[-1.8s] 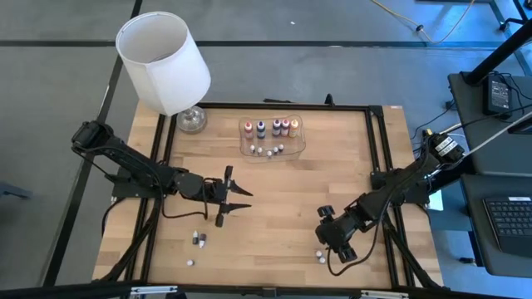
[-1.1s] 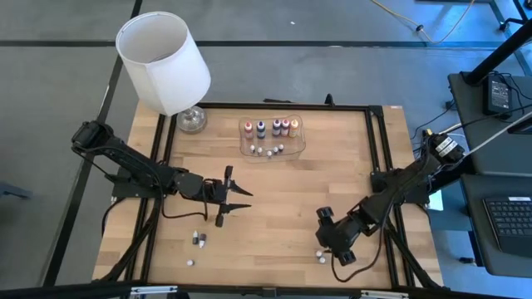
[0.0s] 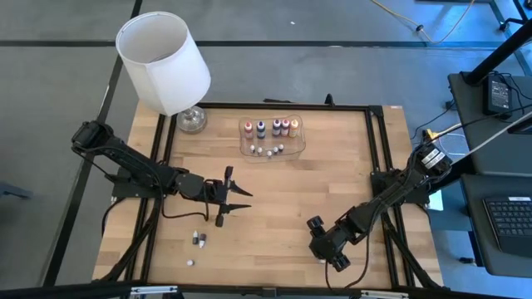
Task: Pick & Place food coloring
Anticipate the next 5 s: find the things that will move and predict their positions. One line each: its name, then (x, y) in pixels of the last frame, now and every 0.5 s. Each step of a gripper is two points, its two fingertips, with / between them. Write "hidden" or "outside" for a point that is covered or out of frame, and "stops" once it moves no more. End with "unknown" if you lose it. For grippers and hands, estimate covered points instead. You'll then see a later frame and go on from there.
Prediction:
robot's right gripper: (320, 259)/(312, 246) (320, 258)/(315, 248) (319, 258)/(314, 249) (319, 257)/(316, 252) (319, 252)/(316, 248) (299, 183)/(299, 179) (291, 140)/(292, 137) (289, 143)/(289, 140) (289, 144)/(289, 141) (285, 140)/(286, 137) (282, 137)/(283, 134)

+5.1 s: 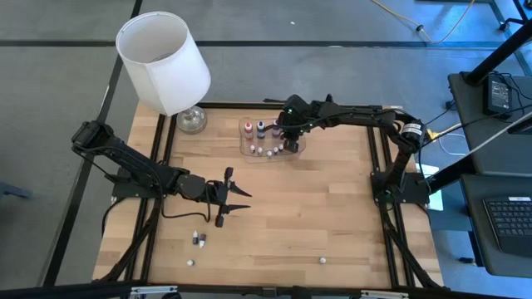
robot's left gripper: (252, 197)/(251, 206) (252, 197)/(251, 206) (252, 197)/(250, 207) (252, 197)/(250, 207) (252, 197)/(250, 207) (252, 198)/(250, 207) (251, 198)/(250, 207) (253, 200)/(251, 211) (254, 193)/(252, 209) (222, 221)/(228, 233) (196, 252)/(207, 258)
robot's right gripper: (281, 137)/(282, 133) (280, 140)/(281, 137) (280, 140)/(281, 137) (280, 140)/(280, 137) (280, 141)/(281, 136) (280, 139)/(281, 134) (287, 167)/(286, 160) (302, 193)/(300, 186) stops

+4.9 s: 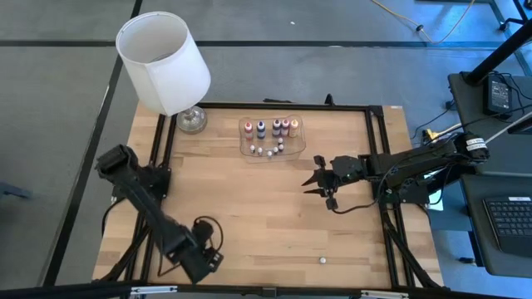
small dark bottle with white cap: hidden hidden hidden hidden hidden hidden hidden hidden hidden (229, 213) (269, 207)
robot's left gripper: (200, 248)/(211, 255) (188, 241)/(200, 246) (188, 235)/(201, 238) (184, 232)/(197, 236) (185, 233)/(198, 237) (187, 233)/(199, 238) (184, 235)/(196, 240) (189, 239)/(197, 242) (194, 237)/(197, 239) (229, 211)/(232, 214) (279, 212)/(280, 216)
robot's right gripper: (304, 193)/(302, 186) (303, 192)/(302, 186) (304, 193)/(302, 186) (304, 193)/(302, 186) (304, 193)/(302, 186) (304, 193)/(302, 186) (304, 193)/(303, 186) (304, 193)/(303, 186) (304, 193)/(302, 186) (299, 193)/(296, 186) (304, 205)/(300, 198)

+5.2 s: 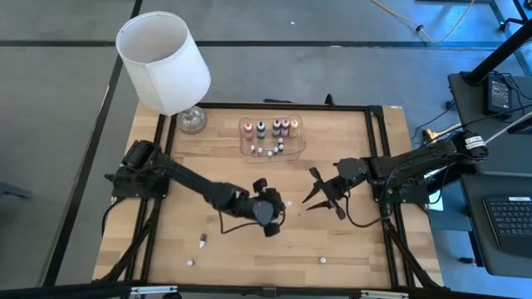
small dark bottle with white cap: (285, 204) (288, 206) (289, 206) (290, 205) (291, 200) (291, 187) (292, 173) (292, 164) hidden hidden hidden
robot's left gripper: (283, 205)/(284, 209) (286, 209)/(287, 213) (288, 211)/(289, 215) (290, 210)/(291, 214) (290, 210)/(291, 215) (289, 209)/(291, 215) (275, 197)/(277, 206) (256, 186)/(258, 194) (260, 185)/(260, 194) (256, 184)/(256, 193) (256, 184)/(255, 193)
robot's right gripper: (306, 210)/(302, 203) (301, 210)/(295, 196) (296, 214)/(290, 201) (295, 214)/(291, 205) (294, 213)/(292, 209) (294, 213)/(293, 210) (296, 202)/(294, 199) (297, 145)/(296, 142) (293, 139)/(293, 136) (290, 143)/(290, 141) (290, 145)/(290, 142)

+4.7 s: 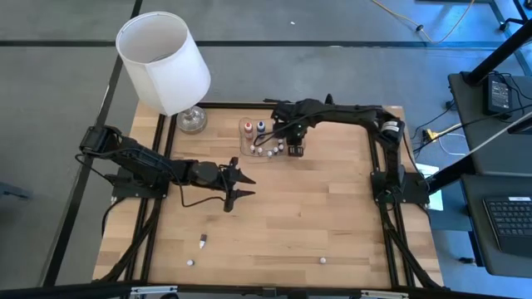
robot's left gripper: (256, 184)/(255, 193) (256, 184)/(255, 193) (256, 184)/(255, 193) (256, 184)/(255, 193) (256, 184)/(255, 193) (255, 184)/(255, 193) (254, 201)/(252, 210) (254, 204)/(252, 213) (254, 204)/(252, 213) (255, 198)/(253, 212) (246, 207)/(248, 221)
robot's right gripper: (290, 144)/(290, 142) (290, 145)/(290, 143) (290, 146)/(290, 143) (289, 147)/(289, 142) (291, 146)/(291, 141) (282, 145)/(282, 139) (289, 184)/(287, 178) (301, 202)/(299, 196) (298, 202)/(296, 196) (294, 203)/(292, 197) (293, 201)/(291, 195)

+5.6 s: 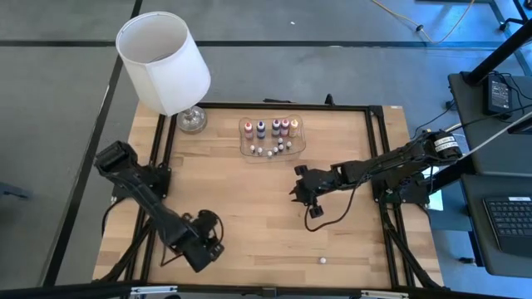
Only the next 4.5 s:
small dark bottle with white cap: hidden hidden hidden hidden hidden hidden (214, 230) hidden (290, 214) (288, 202)
robot's left gripper: (208, 231)/(217, 240) (199, 234)/(210, 241) (199, 236)/(209, 243) (201, 237)/(207, 240) (205, 237)/(207, 239) (209, 236)/(211, 239) (213, 230)/(215, 232) (267, 227)/(266, 230) (295, 210)/(294, 215) (290, 203)/(289, 208)
robot's right gripper: (292, 201)/(290, 195) (291, 201)/(289, 195) (291, 201)/(289, 195) (291, 201)/(289, 195) (291, 201)/(289, 195) (290, 200)/(288, 194) (293, 201)/(291, 195) (288, 214)/(285, 208) (300, 201)/(298, 194) (293, 191)/(294, 184)

